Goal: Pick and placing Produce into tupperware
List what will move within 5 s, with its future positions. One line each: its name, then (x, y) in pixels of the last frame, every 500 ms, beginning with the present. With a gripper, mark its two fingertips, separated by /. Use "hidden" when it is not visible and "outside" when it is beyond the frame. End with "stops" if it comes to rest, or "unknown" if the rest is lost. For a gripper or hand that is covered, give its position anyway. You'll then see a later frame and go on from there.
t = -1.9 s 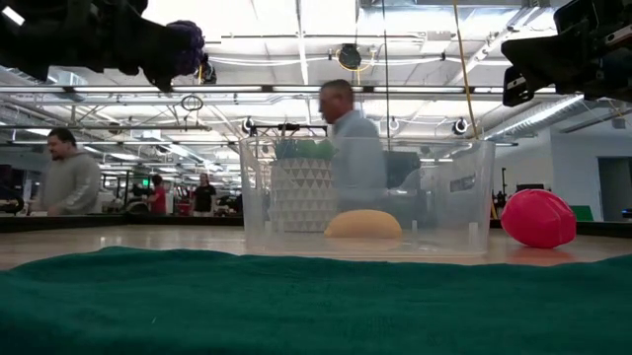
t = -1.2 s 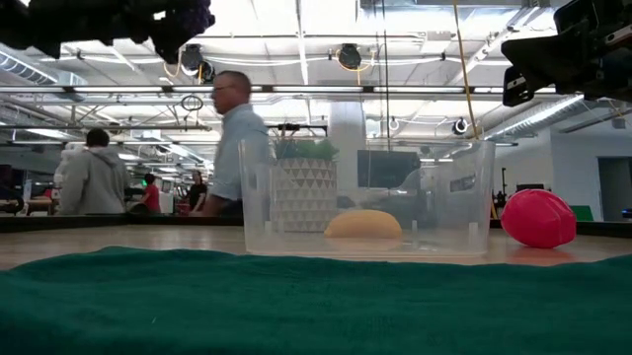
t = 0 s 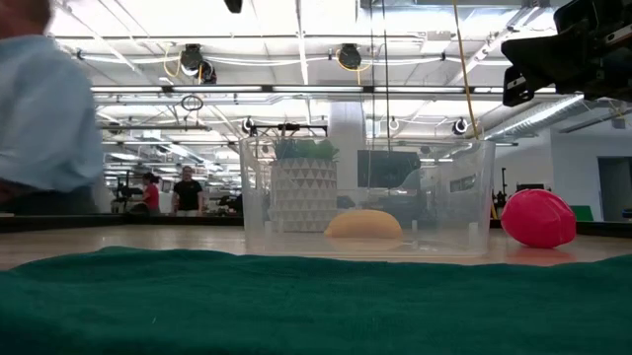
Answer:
purple toy grapes: hidden hidden hidden hidden hidden (337, 23) (347, 77) (314, 102) (327, 100) (336, 120) (337, 138)
robot's left gripper: outside outside outside outside (346, 3)/outside (349, 46)/(349, 22) (354, 101)/(356, 82) (318, 124)/(322, 114) (334, 118)/(337, 106) (341, 142)/(346, 133) (347, 157)/(354, 148)

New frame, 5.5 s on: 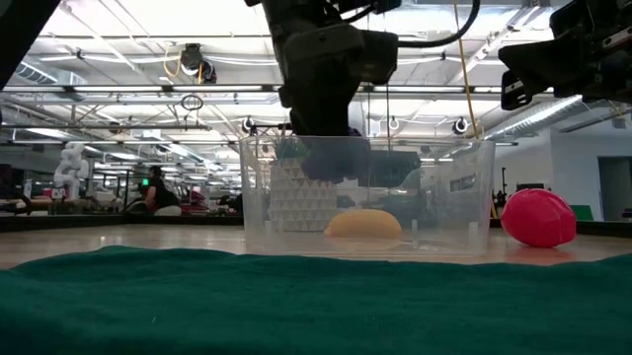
purple toy grapes: (336, 155) (336, 171) (336, 187) (338, 187) (342, 195) (341, 198) (340, 207) (340, 214) stops
robot's left gripper: (342, 178)/(347, 173) (341, 200)/(345, 196) (340, 211)/(343, 208) (342, 211)/(344, 208) (346, 222)/(345, 219) (346, 228)/(343, 224) (345, 243)/(342, 242) (344, 244)/(341, 243) (344, 244)/(341, 243) (343, 236)/(337, 236) (340, 231)/(334, 230)

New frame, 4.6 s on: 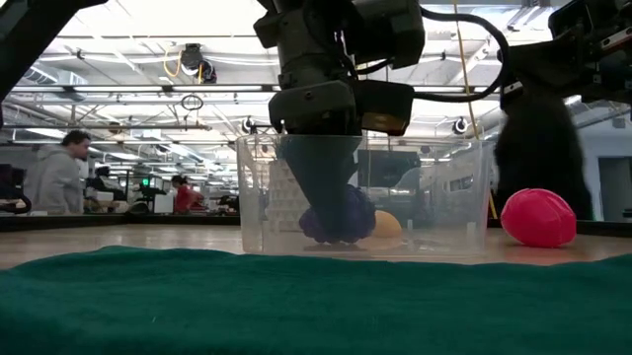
robot's left gripper: (343, 235)/(338, 235) (339, 227)/(333, 226) (337, 194)/(331, 189) (329, 183)/(323, 179) (328, 159)/(326, 156) (326, 158)/(326, 158) (326, 158)/(326, 158) (315, 109)/(315, 109) (298, 11)/(298, 11) outside outside

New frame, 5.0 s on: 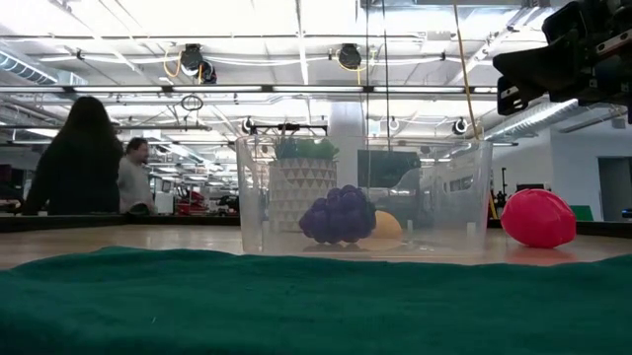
robot's left gripper: outside outside (219, 1)/(219, 1) (218, 49)/(218, 49) (196, 42)/(196, 42) (188, 59)/(187, 58) (187, 79)/(187, 78) (185, 89)/(185, 89) stops
robot's right gripper: (499, 69)/(499, 69) (499, 67)/(499, 67) (499, 69)/(499, 69) (494, 72)/(494, 72) (494, 72)/(494, 72) (494, 72)/(494, 72) (493, 72)/(493, 72) (493, 72)/(493, 72) (493, 72)/(493, 72) (493, 72)/(493, 72) (475, 83)/(473, 85)

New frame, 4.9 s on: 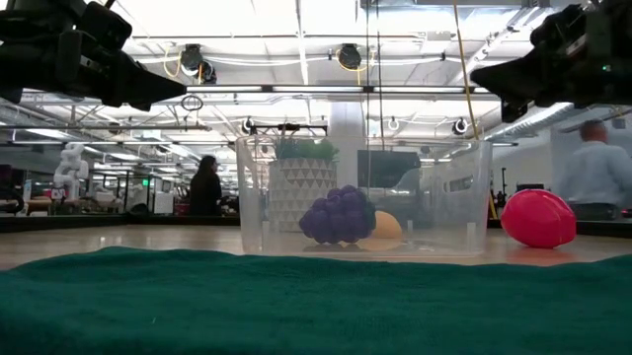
robot's right gripper: (475, 82)/(474, 82) (465, 67)/(457, 82) (432, 73)/(427, 91) (403, 78)/(402, 94) (389, 95)/(391, 118) (367, 117)/(373, 134) (359, 136)/(364, 149) (352, 146)/(360, 157) (358, 177)/(362, 184) (355, 186)/(357, 191) (357, 192)/(359, 196)

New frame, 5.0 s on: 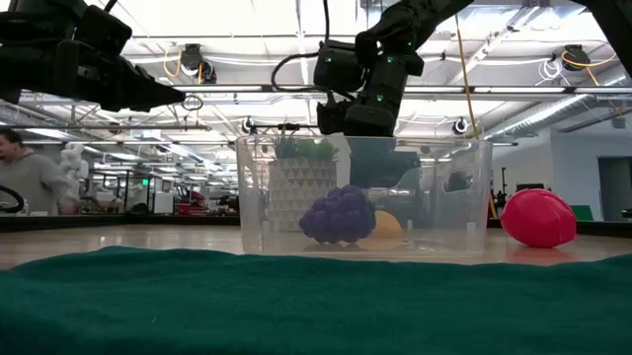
robot's right gripper: (357, 192)/(359, 196) (361, 203)/(363, 207) (364, 220)/(367, 222) (364, 227)/(367, 228) (362, 227)/(365, 227) (363, 227)/(364, 227) (364, 220)/(364, 220) (367, 212)/(365, 213) (369, 215)/(365, 217) (374, 225)/(370, 225) (373, 225)/(370, 225)

